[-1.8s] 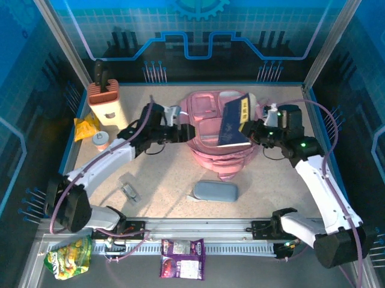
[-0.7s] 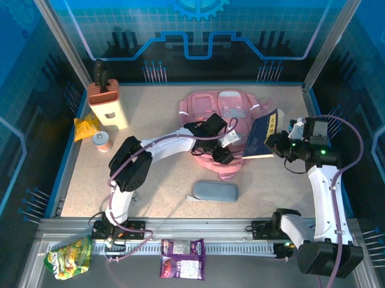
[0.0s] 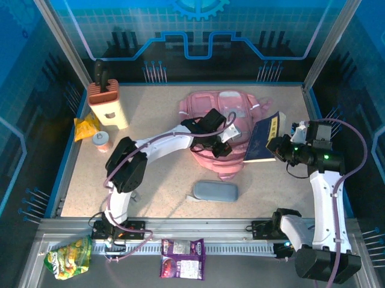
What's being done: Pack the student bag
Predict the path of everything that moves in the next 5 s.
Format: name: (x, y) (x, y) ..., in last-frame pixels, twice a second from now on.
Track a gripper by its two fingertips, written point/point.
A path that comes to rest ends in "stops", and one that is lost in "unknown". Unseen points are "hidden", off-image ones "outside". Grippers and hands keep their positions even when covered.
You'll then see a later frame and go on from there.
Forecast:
dark blue book: (265, 139) (266, 142) (234, 142) (214, 138) (213, 135) (213, 133) (211, 128) (211, 125) hidden hidden hidden
robot's left gripper: (230, 152)/(230, 152) (227, 120)/(227, 120) (221, 107)/(221, 107) (219, 106)/(219, 107) (218, 107)/(218, 107) (218, 107)/(218, 107) (218, 108)/(218, 108) (212, 117)/(217, 120) (178, 125)/(188, 124) (172, 131)/(180, 125) (178, 126)/(179, 126)
robot's right gripper: (268, 145)/(269, 146) (268, 149)/(270, 150) (235, 158)/(237, 159) (216, 140)/(218, 142) (218, 137)/(227, 144) (217, 160)/(222, 162) (215, 142)/(217, 143) (223, 151)/(233, 153) (229, 163)/(246, 168) (226, 169)/(242, 176) (222, 164)/(238, 173)

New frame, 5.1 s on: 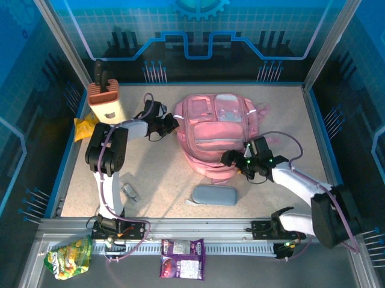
pink backpack: (217, 133) (204, 124) (206, 124) (210, 125) (213, 124) (216, 124) stops
robot's left gripper: (178, 126)/(178, 126) (170, 134)/(170, 134) (182, 144)/(182, 144) (191, 147)/(191, 147) (198, 148)/(198, 147) (199, 148)/(199, 148) (199, 146)/(199, 146) (198, 145)/(198, 145) (187, 140)/(187, 140) (186, 130)/(186, 129) (193, 154)/(201, 147)
robot's right gripper: (223, 161)/(238, 170) (222, 129)/(237, 137) (230, 122)/(247, 129) (218, 147)/(236, 148) (208, 170)/(219, 167) (200, 165)/(209, 160) (202, 157)/(208, 155) (206, 157)/(206, 157) (213, 161)/(214, 161) (219, 163)/(220, 163) (214, 168)/(215, 167)

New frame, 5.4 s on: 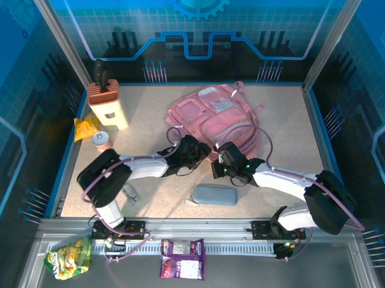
pink backpack: (217, 122) (215, 123) (210, 125) (205, 127) (205, 127) (205, 127) (203, 126) (198, 126) (195, 127) stops
robot's left gripper: (202, 158)/(209, 151) (207, 155)/(208, 155) (188, 147)/(188, 147) (175, 142)/(179, 139) (189, 160)/(196, 152) (199, 159)/(200, 157) (193, 155)/(193, 154) (167, 147)/(168, 147) (162, 149)/(169, 143) (186, 167)/(195, 158) (191, 167)/(197, 157)
robot's right gripper: (214, 166)/(214, 166) (215, 167)/(216, 167) (228, 166)/(229, 165) (216, 167)/(216, 167) (215, 166)/(215, 166) (213, 167)/(214, 166) (214, 166)/(215, 165) (217, 162)/(217, 162) (209, 166)/(210, 166) stops

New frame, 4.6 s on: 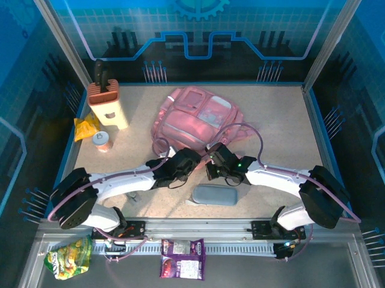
pink backpack: (194, 127) (194, 127) (192, 126) (190, 127) (193, 129) (194, 129) (194, 129) (191, 129) (179, 127) stops
robot's left gripper: (188, 168)/(197, 157) (191, 165)/(196, 158) (187, 158)/(187, 158) (170, 159)/(170, 159) (162, 160)/(163, 160) (184, 164)/(189, 160) (207, 169)/(213, 166) (204, 167)/(210, 164) (167, 162)/(174, 158) (177, 155)/(186, 151) (180, 158)/(190, 154)
robot's right gripper: (209, 167)/(209, 167) (209, 166)/(209, 166) (215, 161)/(216, 161) (225, 157)/(225, 157) (230, 155)/(232, 155) (222, 139)/(234, 141) (223, 130)/(232, 134) (217, 127)/(226, 130) (197, 145)/(206, 147) (208, 145)/(216, 148) (204, 146)/(213, 151)

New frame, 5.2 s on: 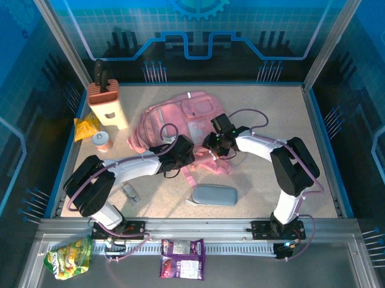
robot's left gripper: (180, 160)/(189, 156) (181, 162)/(190, 159) (185, 160)/(196, 156) (190, 154)/(199, 152) (191, 148)/(198, 146) (192, 147)/(194, 147) (187, 149)/(193, 149) (189, 149)/(192, 149) (184, 149)/(188, 149) stops
robot's right gripper: (206, 146)/(213, 150) (209, 144)/(211, 146) (209, 137)/(209, 137) (207, 136)/(208, 136) stops

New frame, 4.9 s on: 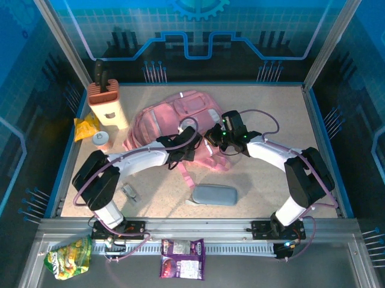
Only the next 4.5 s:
pink backpack: (175, 126) (180, 126) (184, 125) (185, 125) (190, 126) (192, 128) stops
robot's left gripper: (183, 149)/(186, 150) (180, 150)/(181, 150) (180, 156)/(183, 157) (182, 157)/(182, 157) (174, 159)/(174, 159) (182, 157)/(183, 157) (190, 160)/(190, 160) (192, 160)/(192, 160) (177, 153)/(177, 153) (199, 156)/(199, 156)
robot's right gripper: (205, 137)/(205, 137) (208, 135)/(208, 136) (214, 133)/(214, 133) (215, 132)/(215, 133) (225, 120)/(225, 120) (219, 129)/(227, 137) (203, 151)/(209, 157) (201, 148)/(202, 150) (215, 138)/(215, 139) (220, 120)/(225, 125)

